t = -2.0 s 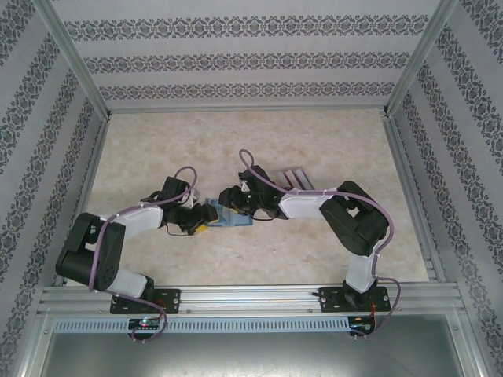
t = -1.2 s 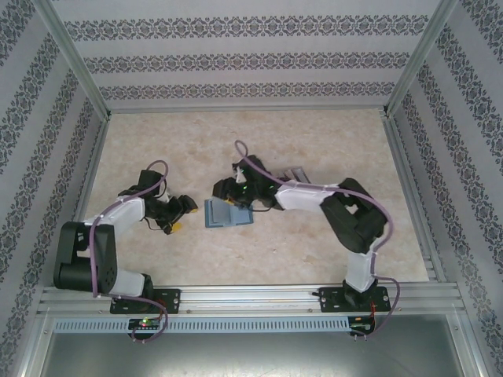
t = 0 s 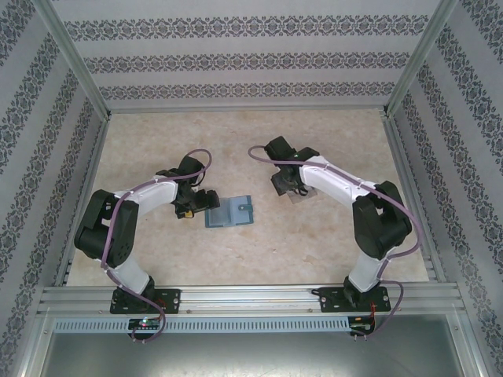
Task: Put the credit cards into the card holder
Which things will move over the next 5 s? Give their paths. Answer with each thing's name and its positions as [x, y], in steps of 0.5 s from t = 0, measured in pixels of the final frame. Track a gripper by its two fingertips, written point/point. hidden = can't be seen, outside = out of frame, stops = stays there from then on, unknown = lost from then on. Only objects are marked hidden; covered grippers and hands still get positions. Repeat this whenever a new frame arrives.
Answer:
red credit card: hidden [292, 188] [294, 187] [296, 185] [270, 179] [240, 202] [240, 204] [238, 207] [234, 209] [229, 210] [227, 208]
robot's left gripper: [192, 213]/[214, 207] [192, 214]/[214, 208] [192, 214]/[214, 208] [193, 214]/[215, 208] [194, 215]/[215, 207] [196, 215]/[210, 209] [196, 215]/[206, 211] [196, 216]/[203, 213] [197, 216]/[202, 214] [198, 217]/[201, 215] [202, 216]/[203, 215]
robot's right gripper: [284, 186]/[301, 178] [290, 179]/[301, 172] [294, 177]/[294, 177] [297, 176]/[298, 175] [275, 180]/[275, 180] [247, 200]/[247, 200] [247, 201]/[247, 201] [245, 204]/[245, 204] [242, 207]/[242, 208] [238, 210]/[238, 210] [237, 208]/[237, 208]

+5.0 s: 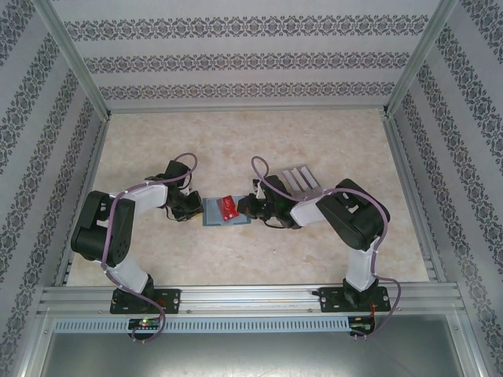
robot's left gripper: [202, 216]/[203, 215] [204, 216]/[205, 215] [205, 215]/[206, 215] [206, 215]/[207, 214] [207, 215]/[208, 214] [207, 214]/[208, 214] [208, 213]/[210, 213] [203, 215]/[209, 211] [197, 217]/[209, 208] [202, 216]/[218, 208] [202, 216]/[218, 209]
robot's right gripper: [237, 208]/[237, 208] [232, 208]/[233, 208] [225, 209]/[226, 210] [231, 208]/[241, 210] [237, 214]/[249, 215] [231, 215]/[240, 215] [224, 213]/[230, 213] [214, 209]/[224, 208] [264, 164]/[280, 161] [290, 182]/[306, 173] [299, 176]/[309, 170]

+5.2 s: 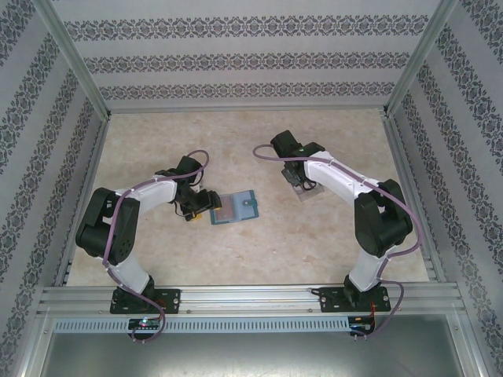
clear slotted card stand: [305, 184] [306, 183] [308, 182] [310, 181] [312, 181] [312, 181] [313, 180] [316, 179] [318, 177] stops
red credit card: [300, 183] [300, 183] [300, 183] [302, 181] [293, 186] [280, 192] stops
robot's right gripper: [300, 176]/[309, 170] [286, 179]/[301, 170] [295, 180]/[310, 171] [303, 176]/[311, 170] [306, 170]/[308, 169] [295, 169]/[306, 165] [301, 178]/[314, 171] [309, 174]/[314, 171] [311, 172]/[311, 172] [309, 171]/[310, 171] [314, 172]/[319, 169]

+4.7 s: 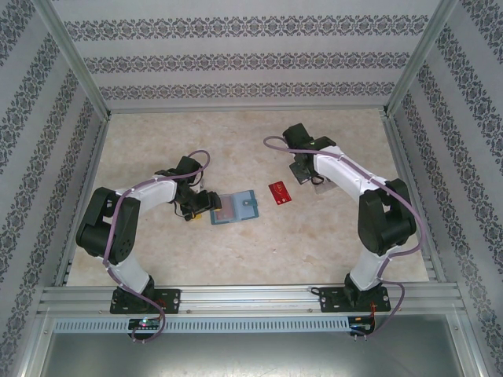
clear slotted card stand: [320, 177] [320, 177] [323, 176] [323, 176] [323, 176] [324, 176] [324, 176] [325, 175] [328, 174] [331, 171] [332, 170]
red credit card: hidden [314, 177] [316, 176] hidden hidden [317, 176] [317, 176] [317, 176] [317, 175] hidden [285, 173]
robot's right gripper: [311, 171]/[312, 170] [316, 171]/[321, 168] [317, 170]/[318, 169] [309, 175]/[320, 168] [314, 178]/[326, 170] [319, 174]/[330, 167] [320, 174]/[329, 168] [322, 172]/[329, 168] [324, 171]/[326, 169] [323, 170]/[324, 169] [293, 174]/[293, 174]

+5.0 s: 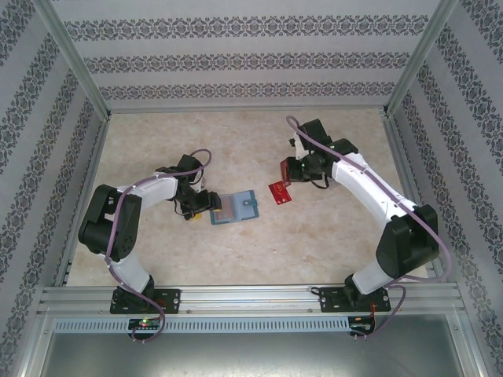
red credit card: [285, 173] [269, 186] [252, 200] [247, 202] [241, 205] [238, 206] [236, 205] [232, 204] [226, 205] [221, 207] [222, 207]
robot's left gripper: [202, 217]/[219, 211] [202, 217]/[219, 211] [204, 217]/[213, 214] [206, 217]/[211, 215] stops
robot's right gripper: [290, 175]/[291, 176] [267, 191]/[267, 191] [259, 199]/[260, 199] [250, 201]/[250, 201] [246, 206]/[246, 206] [245, 206]/[245, 206] [244, 207]/[245, 207] [240, 204]/[241, 204] [237, 207]/[237, 207] [227, 209]/[228, 210] [231, 204]/[238, 205]

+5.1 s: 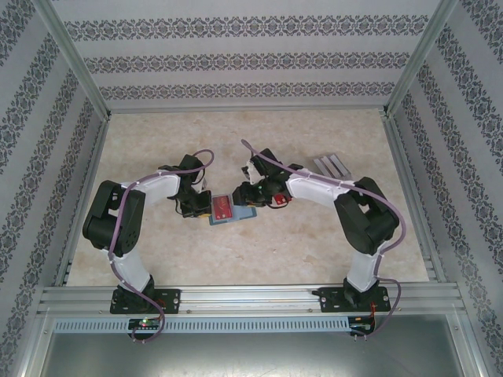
robot's left gripper: [209, 215]/[209, 215] [209, 216]/[210, 215] [209, 216]/[210, 215] [209, 215]/[210, 215] [208, 216]/[210, 215] [209, 216]/[210, 215] [207, 215]/[209, 214] [196, 212]/[200, 209] [187, 208]/[197, 202] [185, 203]/[197, 199] [189, 207]/[201, 203]
robot's right gripper: [234, 203]/[243, 204] [238, 217]/[250, 216] [223, 212]/[234, 212] [234, 205]/[247, 204] [239, 214]/[248, 213] [226, 212]/[237, 212] [218, 206]/[225, 207] [205, 212]/[212, 212] [265, 157]/[280, 154] [316, 169]/[338, 159] [321, 172]/[342, 162]

